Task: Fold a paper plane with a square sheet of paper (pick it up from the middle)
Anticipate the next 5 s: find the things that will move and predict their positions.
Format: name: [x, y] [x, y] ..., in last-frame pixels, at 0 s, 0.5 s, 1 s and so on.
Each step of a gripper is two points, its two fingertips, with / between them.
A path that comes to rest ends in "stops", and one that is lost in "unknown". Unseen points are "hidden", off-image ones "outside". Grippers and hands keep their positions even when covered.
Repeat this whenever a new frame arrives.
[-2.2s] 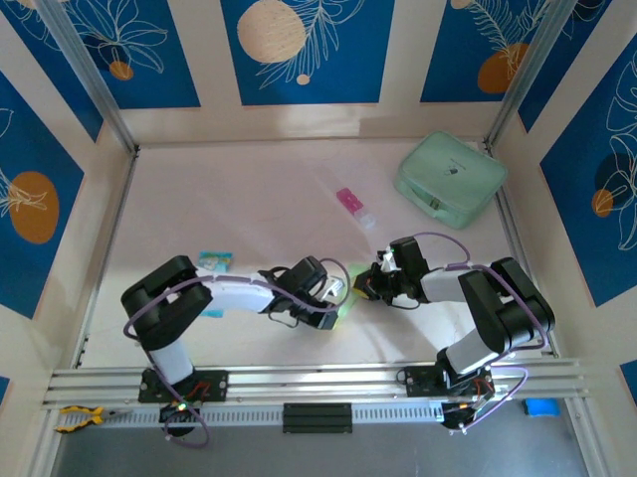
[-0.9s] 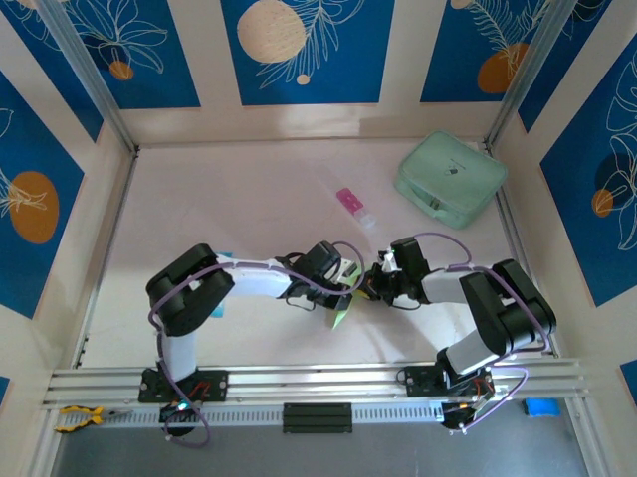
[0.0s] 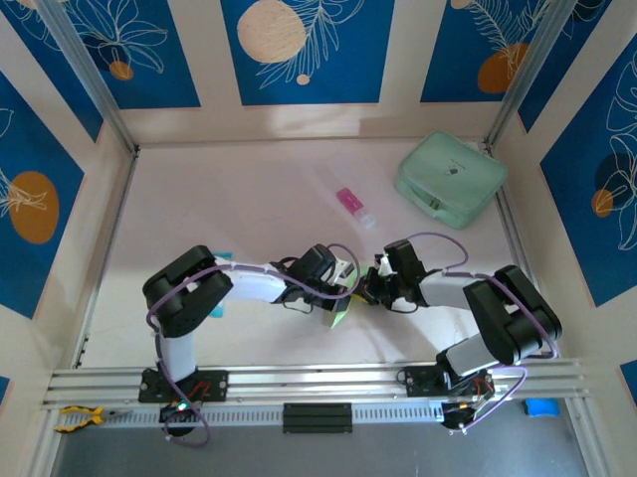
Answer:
robot's left gripper: [347, 305]/[348, 306] [350, 305]/[351, 306] [351, 305]/[351, 305] [347, 307]/[347, 307] [342, 308]/[342, 308] [341, 308]/[342, 308] [340, 308]/[340, 308] [339, 308]/[340, 308] [339, 308]/[340, 308] [358, 293]/[359, 294] [346, 308]/[347, 308]
robot's right gripper: [353, 292]/[354, 293] [366, 281]/[367, 282] [378, 266]/[379, 267] [383, 257]/[385, 260] [358, 274]/[359, 275] [346, 294]/[347, 294] [352, 291]/[353, 291] [366, 266]/[367, 266] [361, 277]/[362, 278] stops

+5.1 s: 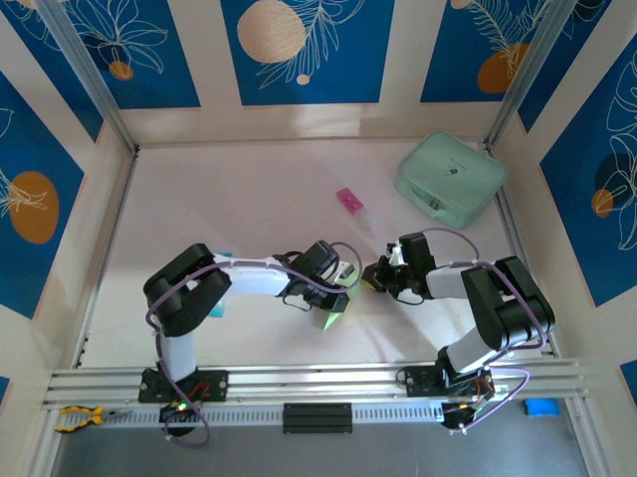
robot's left gripper: [345, 308]/[346, 309] [336, 308]/[338, 309] [347, 316]/[348, 316] [342, 318]/[342, 319] [320, 312]/[323, 313] [314, 302]/[318, 303] [320, 305]/[324, 305] [326, 308]/[331, 307] [331, 310]/[335, 309] [336, 308]/[340, 308] [341, 308]/[342, 308]
robot's right gripper: [362, 277]/[363, 278] [363, 277]/[363, 278] [363, 277]/[363, 278] [363, 277]/[363, 278] [363, 278]/[363, 278] [354, 272]/[357, 274] [358, 286]/[364, 290] [354, 295]/[360, 300] [355, 301]/[359, 305] stops

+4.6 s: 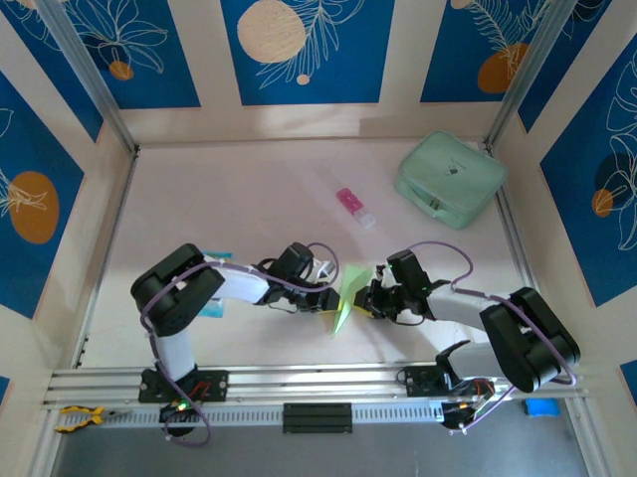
green paper plane: [350, 291] [350, 290] [342, 288] [332, 286] [325, 284] [325, 284] [324, 284] [324, 284] [324, 284] [322, 283] [312, 277]
robot's left gripper: [338, 309]/[341, 308] [341, 308]/[342, 308] [324, 294]/[324, 294] [316, 297]/[317, 297] [314, 296]/[320, 297] [314, 288]/[325, 291] [311, 290]/[324, 294] [312, 295]/[323, 298] [315, 297]/[322, 300] [317, 299]/[322, 300] [307, 290]/[308, 290]
robot's right gripper: [354, 304]/[358, 307] [353, 304]/[358, 307] [346, 291]/[354, 296] [326, 287]/[336, 293] [331, 290]/[333, 291] [331, 290]/[333, 291] [331, 290]/[333, 291] [332, 290]/[333, 291] [332, 290]/[333, 291] [331, 290]/[333, 291] [334, 281]/[340, 285]

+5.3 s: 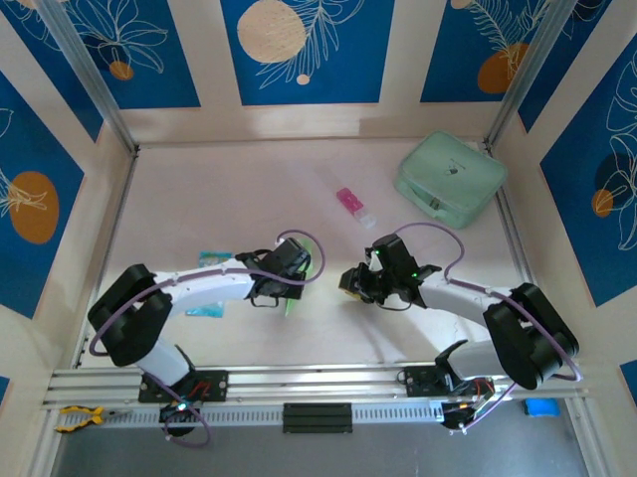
robot's left gripper: [292, 285]/[293, 285] [291, 288]/[292, 288] [291, 288]/[294, 288] [290, 288]/[295, 289] [288, 288]/[299, 288] [288, 291]/[300, 289] [287, 292]/[301, 289] [286, 292]/[302, 289] [284, 281]/[304, 277] [242, 265]/[268, 259] [185, 241]/[223, 235]
robot's right gripper: [341, 285]/[348, 290] [341, 286]/[348, 290] [340, 286]/[347, 291] [340, 285]/[347, 290] [344, 287]/[351, 292] [345, 287]/[352, 293] [344, 287]/[350, 292] [344, 288]/[351, 293] [344, 285]/[351, 290] [356, 260]/[371, 266] [400, 240]/[425, 242]

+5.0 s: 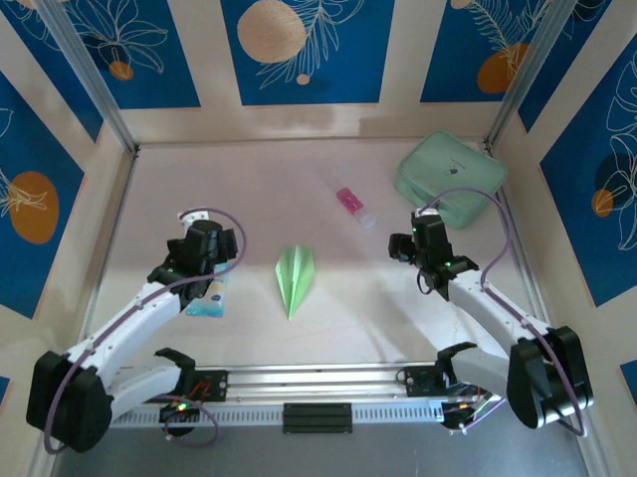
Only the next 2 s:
robot's left gripper: [185, 241]/[223, 234] [174, 236]/[211, 234] [179, 232]/[215, 231] stops
robot's right gripper: [399, 240]/[425, 242] [406, 232]/[427, 230] [402, 222]/[434, 221] stops

